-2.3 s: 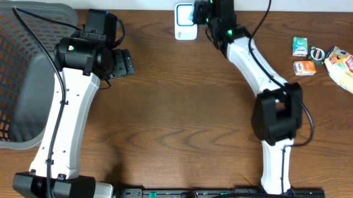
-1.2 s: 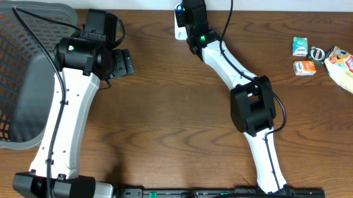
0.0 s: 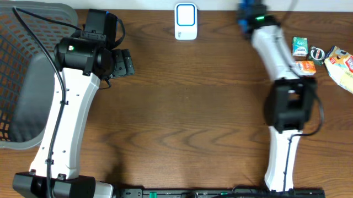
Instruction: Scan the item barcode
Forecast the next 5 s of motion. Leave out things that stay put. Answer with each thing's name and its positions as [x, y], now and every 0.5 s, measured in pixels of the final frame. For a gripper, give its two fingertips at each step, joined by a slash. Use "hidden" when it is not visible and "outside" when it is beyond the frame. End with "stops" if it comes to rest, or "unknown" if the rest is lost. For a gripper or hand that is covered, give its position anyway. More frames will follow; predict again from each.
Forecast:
robot's right gripper: [257, 10]/[259, 10] [311, 41]/[325, 45] [299, 40]/[325, 50] [301, 30]/[328, 41] [262, 45]/[289, 49] [259, 101]/[294, 102] [268, 133]/[305, 133] [267, 139]/[303, 139] [262, 134]/[296, 132] [257, 131]/[290, 129] [255, 130]/[286, 128]

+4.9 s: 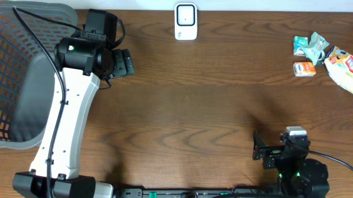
robot's right gripper: [255, 131]/[286, 128] [251, 125]/[281, 122] [248, 120]/[278, 116] [246, 115]/[275, 111] [247, 113]/[277, 109] [246, 114]/[275, 110] [246, 114]/[276, 110] [249, 114]/[278, 110] [250, 113]/[281, 110] stops

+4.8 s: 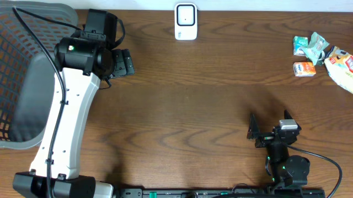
robot's left gripper: [91, 71]/[123, 66] [91, 71]/[123, 66] [91, 71]/[123, 66] [91, 71]/[123, 66] [92, 72]/[123, 68] [104, 80]/[134, 77] [102, 96]/[133, 94] [99, 121]/[128, 120] [102, 118]/[130, 117] [102, 108]/[131, 109] [97, 111]/[125, 110]

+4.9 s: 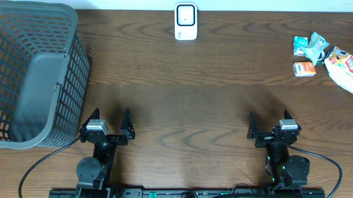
robot's left gripper: [98, 109]/[126, 109] [94, 112]/[123, 111] [94, 112]/[123, 112] [94, 112]/[123, 112] [94, 112]/[123, 112] [87, 113]/[117, 111] stops

